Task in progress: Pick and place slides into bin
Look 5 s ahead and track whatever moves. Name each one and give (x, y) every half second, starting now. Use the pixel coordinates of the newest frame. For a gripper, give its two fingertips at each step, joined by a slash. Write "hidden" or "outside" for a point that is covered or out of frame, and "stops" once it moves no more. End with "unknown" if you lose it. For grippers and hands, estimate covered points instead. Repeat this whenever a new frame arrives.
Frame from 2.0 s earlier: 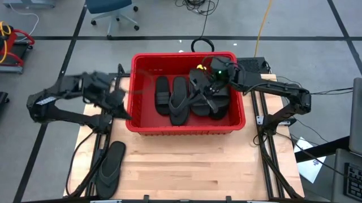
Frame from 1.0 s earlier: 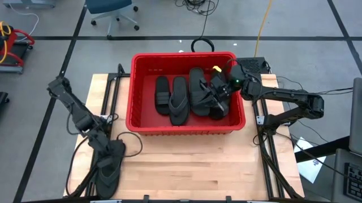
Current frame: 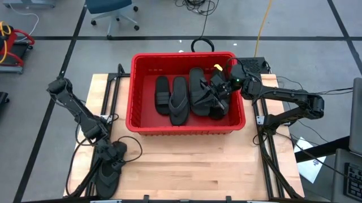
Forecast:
black flip-flop: (111, 170) (111, 170) (113, 170) (121, 172) (130, 159) (145, 94) (159, 89) (160, 90) (161, 91) (161, 96) (162, 99)
robot's left gripper: (115, 171)/(119, 176) (115, 170)/(119, 176) (114, 172)/(116, 176) (120, 186)/(120, 186) (122, 172)/(121, 172) (148, 97)/(148, 97) (164, 94)/(164, 94) (165, 97)/(165, 97) (167, 95)/(167, 95) (170, 101)/(170, 101) (171, 102)/(171, 102)
robot's right gripper: (196, 104)/(195, 102) (196, 101)/(195, 100) (196, 101)/(195, 100) (196, 101)/(195, 100) (196, 101)/(195, 100) (194, 96)/(193, 95) (192, 91)/(191, 90) stops

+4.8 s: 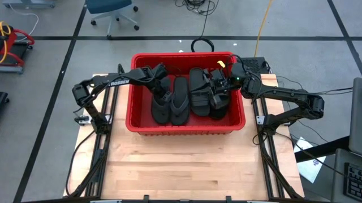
robot's left gripper: (171, 101)/(171, 101) (171, 102)/(171, 102) (170, 101)/(173, 103) (170, 100)/(174, 104) (169, 90)/(173, 96) (170, 91)/(169, 98) (148, 101)/(148, 102) (138, 105)/(138, 105) (125, 105)/(125, 105) (125, 107)/(125, 107) (118, 104)/(118, 104)
robot's right gripper: (192, 92)/(192, 91) (192, 92)/(192, 91) (192, 92)/(192, 90) (192, 91)/(191, 90) (191, 89)/(191, 88) (194, 89)/(194, 88) (210, 98)/(210, 98) (211, 111)/(211, 111) (215, 117)/(215, 117) (225, 113)/(225, 113) (232, 109)/(232, 109)

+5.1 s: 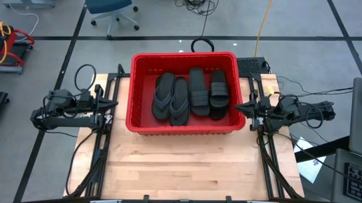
robot's left gripper: (118, 104)/(118, 104) (119, 101)/(119, 101) (116, 100)/(116, 100) (131, 102)/(131, 102) (131, 101)/(131, 101) (133, 106)/(133, 106) (133, 109)/(133, 109) stops
robot's right gripper: (234, 107)/(234, 107) (237, 105)/(237, 105) (245, 102)/(245, 102) (245, 106)/(245, 106) (244, 111)/(244, 111) stops

